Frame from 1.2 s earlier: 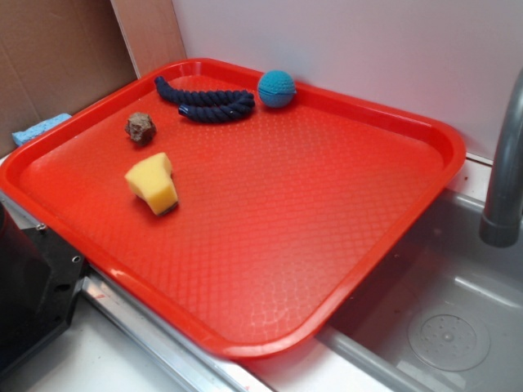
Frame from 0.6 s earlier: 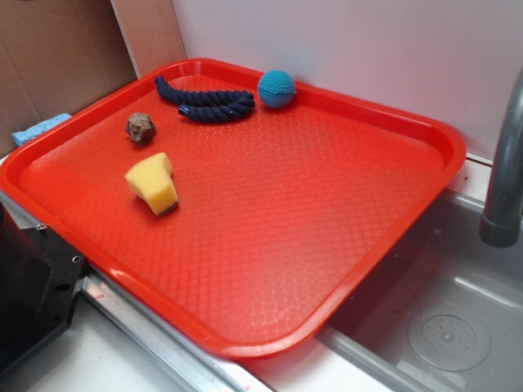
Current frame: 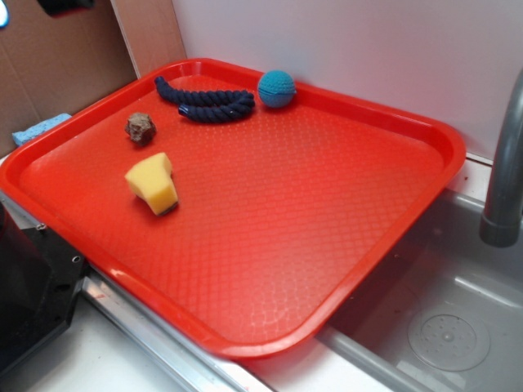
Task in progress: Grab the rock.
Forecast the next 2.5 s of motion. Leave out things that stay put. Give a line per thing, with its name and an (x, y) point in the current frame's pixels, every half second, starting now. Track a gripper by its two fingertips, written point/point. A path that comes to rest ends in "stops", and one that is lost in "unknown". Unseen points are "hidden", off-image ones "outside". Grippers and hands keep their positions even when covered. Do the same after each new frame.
brown rock: (141, 128) (141, 128) (143, 127) (149, 124) (153, 127) (141, 108)
robot's right gripper: outside/(70, 9) (48, 77)/(114, 57) (92, 109)/(150, 90) (131, 125)/(181, 108) (141, 129)/(173, 119) (128, 114)/(163, 105)

